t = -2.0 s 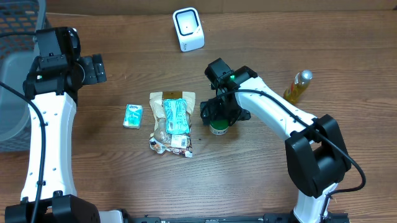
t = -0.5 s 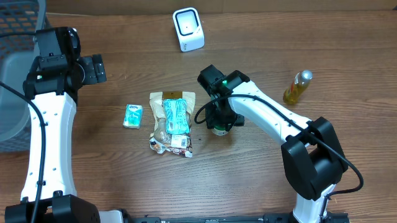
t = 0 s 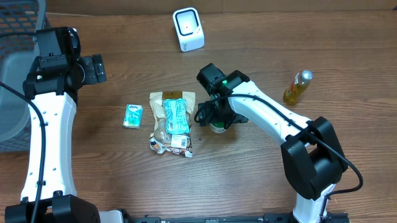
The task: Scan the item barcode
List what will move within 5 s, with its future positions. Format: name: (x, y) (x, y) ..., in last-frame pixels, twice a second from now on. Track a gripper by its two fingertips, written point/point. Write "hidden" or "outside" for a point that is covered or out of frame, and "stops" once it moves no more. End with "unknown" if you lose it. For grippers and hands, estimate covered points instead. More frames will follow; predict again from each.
white jar with green lid: (218, 121) (218, 121) (218, 121) (218, 121) (218, 121) (218, 121) (218, 121) (218, 121) (222, 117) (222, 116) (207, 125)
robot's right gripper: (206, 122)/(235, 120) (206, 119)/(234, 121) (208, 121)/(233, 124) (208, 121)/(232, 124) (209, 121)/(232, 124) (209, 121)/(232, 124) (208, 120)/(231, 123) (209, 121)/(231, 124) (215, 122)/(232, 124) (214, 117)/(232, 122) (196, 122)/(212, 132)

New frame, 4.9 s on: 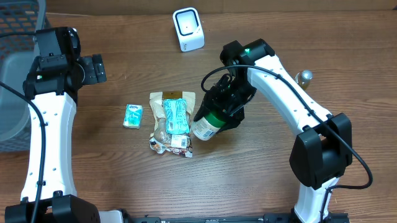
white jar with green lid: (208, 125) (204, 127) (201, 121) (208, 102) hidden hidden (188, 4) stops
robot's right gripper: (198, 122)/(215, 131) (194, 124)/(210, 134) (190, 121)/(205, 133) (204, 97)/(220, 102) (207, 56)/(225, 58) (193, 19)/(211, 18) (184, 5)/(200, 3) (183, 7)/(198, 5) (184, 8)/(198, 9) (184, 9)/(198, 9) (186, 9)/(201, 8)

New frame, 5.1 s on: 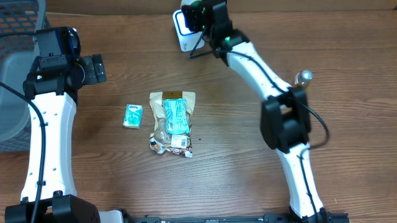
white jar with green lid: (191, 4) hidden (251, 104) (260, 119) (264, 120) (265, 120) (265, 120) (270, 121) (291, 123) (295, 123) hidden
robot's right gripper: (189, 8)/(205, 8) (232, 63)/(252, 63) (242, 106)/(260, 106) (253, 122)/(270, 123) (255, 122)/(276, 123) (255, 101)/(279, 102) (241, 105)/(248, 105) (252, 118)/(259, 118) (277, 119)/(284, 120) (262, 119)/(270, 120) (199, 102)/(214, 103)

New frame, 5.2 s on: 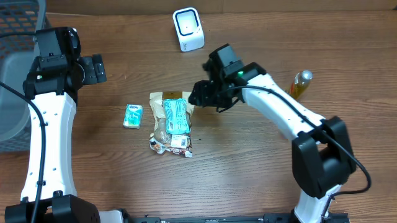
beige and brown snack pouch: (172, 123) (172, 123) (172, 124) (172, 125) (172, 125) (172, 125) (170, 128) (169, 129) stops
robot's right gripper: (189, 102)/(204, 103) (178, 114)/(190, 113) (180, 116)/(184, 116) (196, 109)/(196, 109) (195, 107)/(206, 108) (182, 115)/(189, 115) (184, 119)/(184, 119) (205, 111)/(207, 112) (178, 122)/(190, 120) (178, 121)/(184, 120) (178, 124)/(178, 124)

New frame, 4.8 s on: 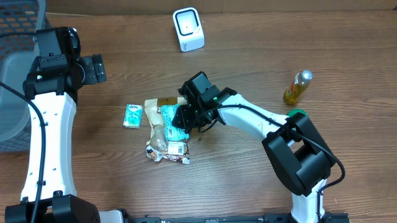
long teal packet: (174, 123) (179, 120) (209, 115) (213, 123) (213, 123) (213, 123) (213, 123) (213, 123) (213, 124) stops
robot's right gripper: (175, 124)/(183, 123) (182, 122)/(182, 122) (215, 117)/(215, 117) (213, 126)/(229, 127) (216, 121)/(220, 121) (209, 125)/(214, 125) (210, 124)/(212, 124) (209, 126)/(209, 126) (208, 131)/(208, 131) (201, 128)/(201, 129) (214, 132)/(214, 132)

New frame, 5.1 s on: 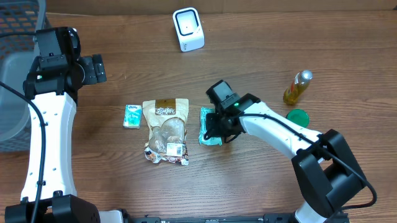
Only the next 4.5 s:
long teal packet: (211, 126) (211, 127) (210, 127) (210, 127) (208, 127) (207, 128) (206, 128) stops
robot's right gripper: (212, 132)/(213, 132) (210, 126)/(212, 126) (209, 127)/(215, 127) (209, 135)/(216, 135) (205, 135)/(218, 134) (201, 135)/(210, 134) (201, 138)/(211, 137) (197, 139)/(218, 138) (201, 107)/(210, 108) (206, 118)/(213, 118)

